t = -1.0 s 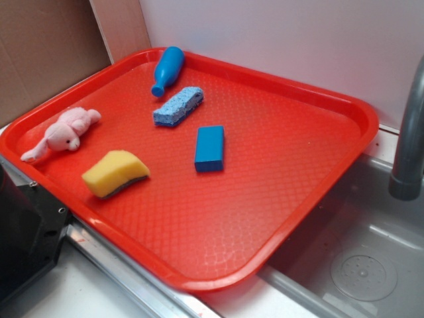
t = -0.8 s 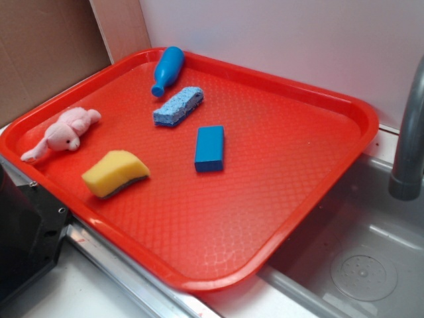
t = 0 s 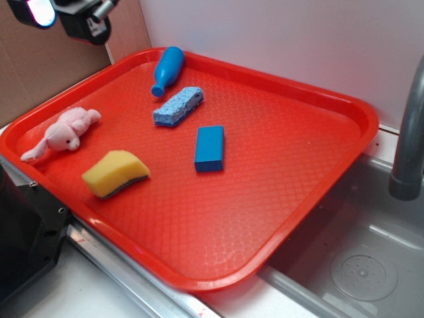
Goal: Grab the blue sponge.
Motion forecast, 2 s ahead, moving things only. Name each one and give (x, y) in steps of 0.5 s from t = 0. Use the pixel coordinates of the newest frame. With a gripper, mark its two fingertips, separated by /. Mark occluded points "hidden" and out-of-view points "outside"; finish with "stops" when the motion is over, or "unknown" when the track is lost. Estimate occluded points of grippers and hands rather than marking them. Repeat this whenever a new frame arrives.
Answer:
robot's right gripper: (49, 26)/(92, 36) (101, 68)/(144, 74) (142, 97)/(180, 101) (165, 113)/(193, 119) (169, 115)/(190, 119)

